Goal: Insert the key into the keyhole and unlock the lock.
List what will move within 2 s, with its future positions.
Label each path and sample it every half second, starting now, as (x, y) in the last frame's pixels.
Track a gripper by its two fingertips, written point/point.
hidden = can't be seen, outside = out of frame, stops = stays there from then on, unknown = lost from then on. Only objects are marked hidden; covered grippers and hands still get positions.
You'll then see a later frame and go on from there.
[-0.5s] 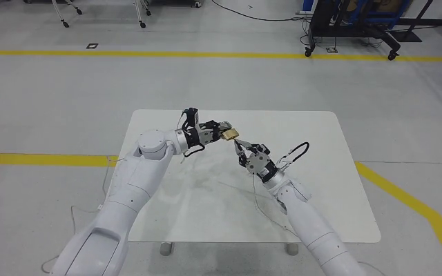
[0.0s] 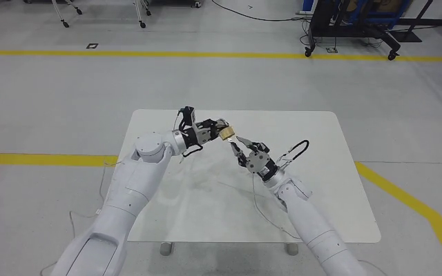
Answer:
brass padlock: (226, 130) (229, 142) (244, 164) stops
small silver key: (230, 139) (230, 151) (253, 167) stops
robot's left gripper: (229, 122)/(229, 122) (233, 134)/(233, 134) (243, 160)/(244, 160) (238, 168)/(249, 161) (228, 137)/(249, 119)
robot's right gripper: (237, 135)/(231, 142) (294, 117)/(271, 137) stops

